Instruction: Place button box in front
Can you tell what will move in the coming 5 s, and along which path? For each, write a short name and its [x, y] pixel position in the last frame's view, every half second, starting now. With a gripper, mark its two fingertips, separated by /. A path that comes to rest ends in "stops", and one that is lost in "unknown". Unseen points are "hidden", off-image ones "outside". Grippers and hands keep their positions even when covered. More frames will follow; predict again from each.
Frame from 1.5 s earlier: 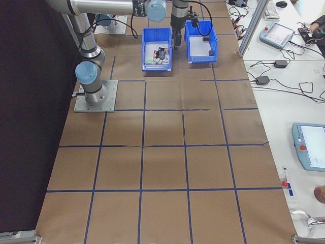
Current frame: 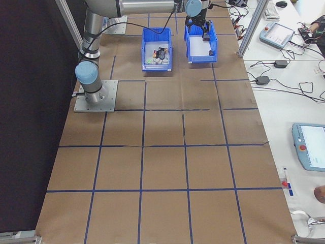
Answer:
blue bin of assorted buttons: [156, 49] [156, 49] [156, 49] [156, 49] [156, 49] [156, 49] [156, 49] [156, 49] [159, 45] [165, 38] [177, 29]
blue bin with two dark parts: [201, 42] [201, 42] [201, 42] [201, 42] [201, 42] [202, 42] [209, 45] [215, 48] [219, 59] [217, 70] [203, 76]
robot's left gripper: [136, 9]/[148, 12] [136, 22]/[149, 24] [138, 32]/[151, 33] [136, 35]/[148, 36] [135, 38]/[148, 39] [137, 44]/[147, 45] [139, 46]/[145, 47] [143, 47]/[143, 47] [145, 44]/[145, 44] [153, 31]/[153, 31] [162, 20]/[162, 20]
robot's right gripper: [190, 33]/[203, 37] [184, 30]/[197, 31] [183, 30]/[195, 29] [183, 33]/[195, 32] [184, 37]/[191, 37] [189, 36]/[190, 36] [191, 35]/[192, 35] [200, 39]/[200, 39] [207, 50]/[208, 50] [202, 64]/[202, 64] [187, 70]/[187, 70]

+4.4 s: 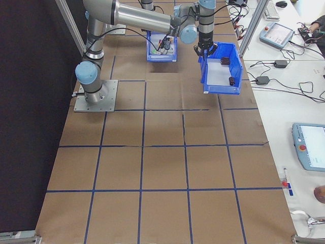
blue bin of assorted buttons: [161, 41] [174, 31] [186, 22] [193, 30] [201, 39] [208, 47] [206, 48] stops
blue bin with two dark parts: [221, 69] [207, 74] [193, 80] [191, 81] [190, 82] [188, 82] [188, 82] [188, 82] [182, 81] [176, 80] [169, 74]
robot's left gripper: [150, 36]/[150, 36] [159, 22]/[159, 22] [173, 17]/[173, 17] [186, 27]/[186, 27] [194, 40]/[194, 40] [193, 46]/[194, 46] [191, 47]/[192, 46] [187, 46]/[195, 45] [185, 42]/[196, 40] [183, 28]/[194, 29] [177, 6]/[186, 11]
robot's right gripper: [205, 60]/[205, 60] [192, 70]/[192, 70] [174, 72]/[175, 72] [170, 75]/[170, 75] [169, 75]/[170, 75] [169, 75]/[169, 75] [169, 75]/[169, 75] [169, 75]/[169, 75] [169, 75]/[169, 75] [159, 73]/[160, 73] [154, 65]/[154, 65]

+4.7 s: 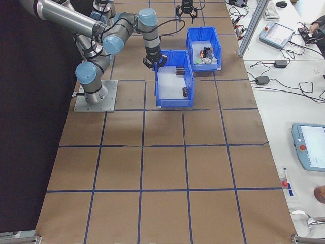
blue bin with two dark parts: [174, 79] [167, 72] [162, 65] [161, 60] [160, 56] stops
robot's left gripper: [181, 21]/[192, 23] [177, 2]/[184, 8] outside/[175, 1] outside outside outside stops
robot's right gripper: [157, 71]/[157, 71] [152, 63]/[153, 63] [147, 59]/[148, 58] [146, 54]/[146, 54] [146, 51]/[147, 51] [146, 49]/[146, 49] [141, 49]/[149, 47] [139, 48]/[151, 47] [140, 45]/[152, 45] [150, 43]/[162, 45] [168, 44]/[177, 50]

